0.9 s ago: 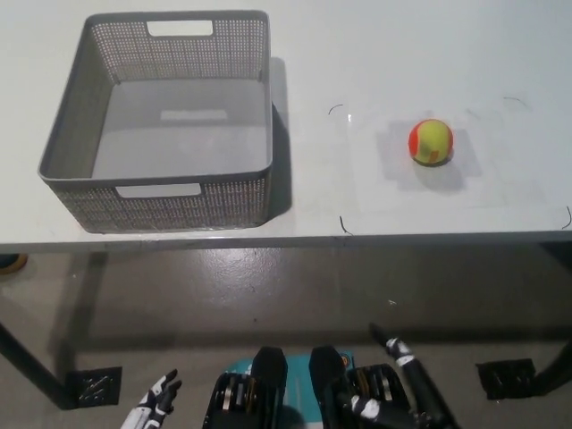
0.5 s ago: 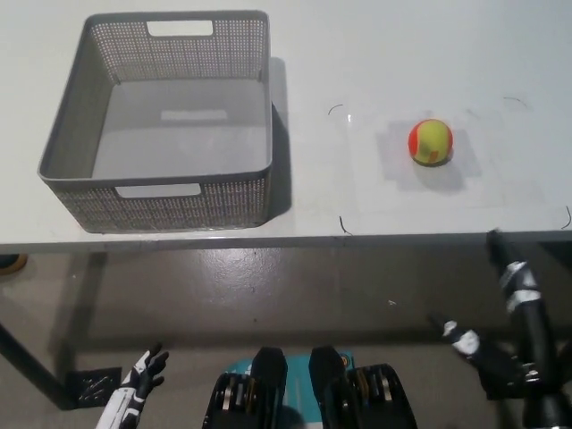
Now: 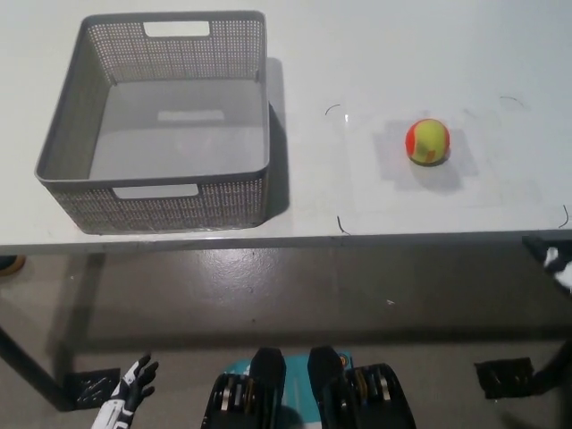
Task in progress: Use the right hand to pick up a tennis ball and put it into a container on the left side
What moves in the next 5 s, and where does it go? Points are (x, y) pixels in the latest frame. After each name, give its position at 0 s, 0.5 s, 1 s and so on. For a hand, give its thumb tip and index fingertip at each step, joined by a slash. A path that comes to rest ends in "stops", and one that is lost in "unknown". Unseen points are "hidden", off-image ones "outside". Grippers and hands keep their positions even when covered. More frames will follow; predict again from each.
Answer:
yellow and orange tennis ball: (432, 140) (432, 140) (432, 140) (432, 140) (432, 140) (432, 140) (432, 140) (437, 136) (443, 109) (418, 23) hidden
left robot hand: (148, 356)/(157, 364) (138, 378)/(146, 387) (134, 381)/(143, 390) stops
right robot hand: (524, 240)/(570, 165) (501, 65)/(570, 0) (422, 46)/(471, 0) (393, 83)/(426, 23) (398, 129)/(428, 71) (398, 147)/(426, 96) (400, 155)/(423, 110) (414, 148)/(427, 113) (420, 114)/(449, 83) (391, 27)/(433, 0) outside

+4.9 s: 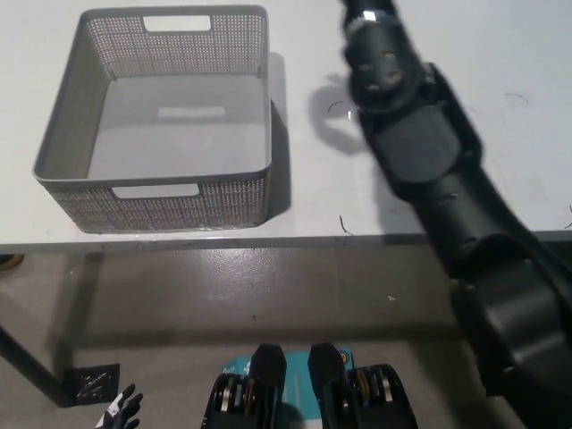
yellow and orange tennis ball: hidden hidden (162, 53) (181, 97) (145, 177) (120, 188) (105, 194) stops
left robot hand: (134, 385)/(142, 394) (138, 371)/(146, 380) (142, 356)/(149, 366) (143, 340)/(150, 349) (146, 339)/(153, 348) (147, 352)/(155, 361) (148, 362)/(156, 372) (149, 378)/(156, 388) (147, 385)/(154, 396) (146, 374)/(153, 384) (143, 364)/(150, 374)
right robot hand: outside outside (135, 65)/(156, 20) (158, 113)/(172, 63) (151, 152)/(175, 79) (161, 70)/(197, 29) (220, 57)/(264, 2) (370, 215)/(421, 137) (476, 392)/(539, 340) (445, 427)/(492, 377) (438, 415)/(487, 362)

